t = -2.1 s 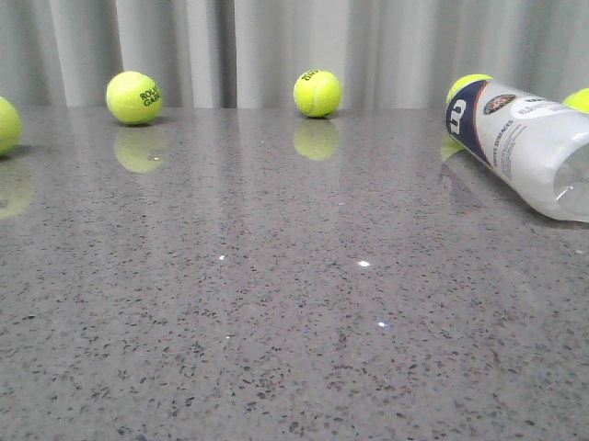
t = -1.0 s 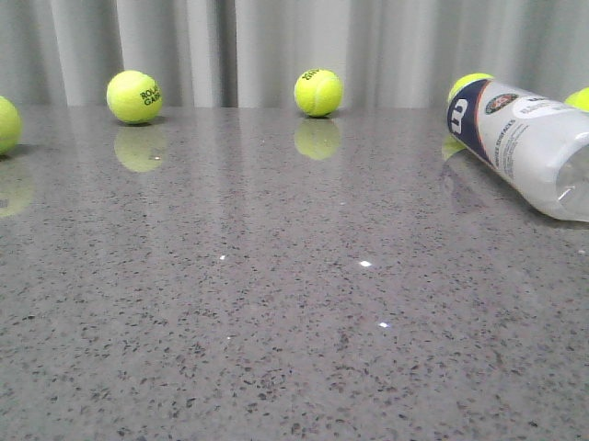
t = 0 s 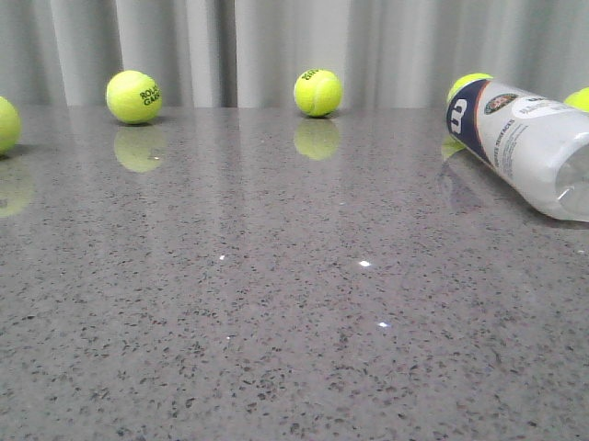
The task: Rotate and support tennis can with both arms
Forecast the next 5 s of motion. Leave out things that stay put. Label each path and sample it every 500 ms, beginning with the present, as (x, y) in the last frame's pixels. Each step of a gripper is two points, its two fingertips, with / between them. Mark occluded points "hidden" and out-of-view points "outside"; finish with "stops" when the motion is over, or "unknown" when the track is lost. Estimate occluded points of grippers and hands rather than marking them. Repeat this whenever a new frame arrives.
white and blue Wilson tennis can: (526, 146) (526, 146) (528, 145) (461, 124) (323, 116) (271, 148) stops
robot's right gripper: outside outside (497, 120)/(571, 132) (460, 93)/(516, 93) (290, 132)/(304, 103) (276, 158)/(282, 124) (289, 155)/(293, 113) (294, 39)/(316, 27) (406, 25)/(406, 25) outside outside

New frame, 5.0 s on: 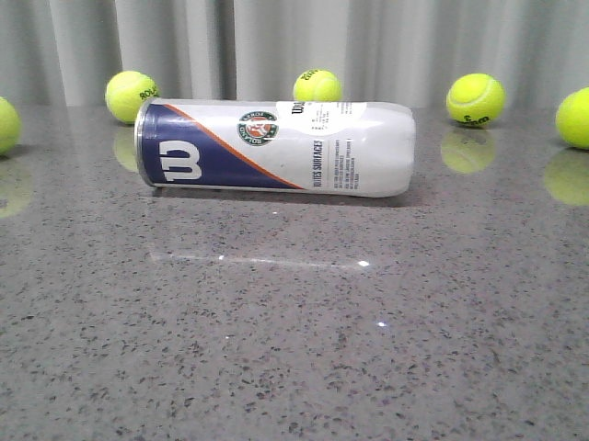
white and blue Wilson tennis can: (275, 148) (276, 146) (276, 147) (275, 146) (284, 145) (319, 78) (305, 23) (248, 7) (248, 39) (256, 57) (290, 58)
robot's left gripper: outside outside outside outside (120, 130)/(153, 92) (257, 50)/(261, 43) outside outside outside outside outside

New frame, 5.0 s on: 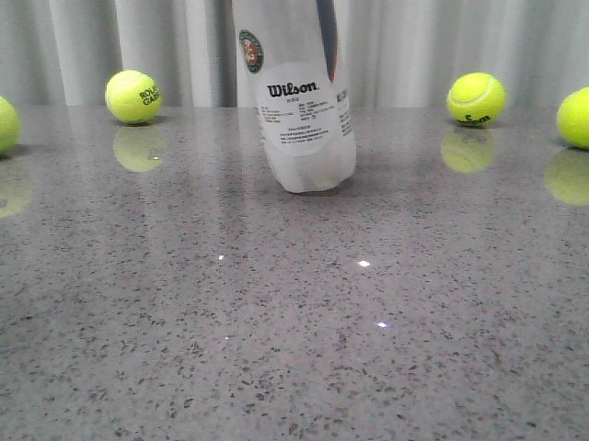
white and blue Wilson tennis can: (290, 58) (326, 60) stops

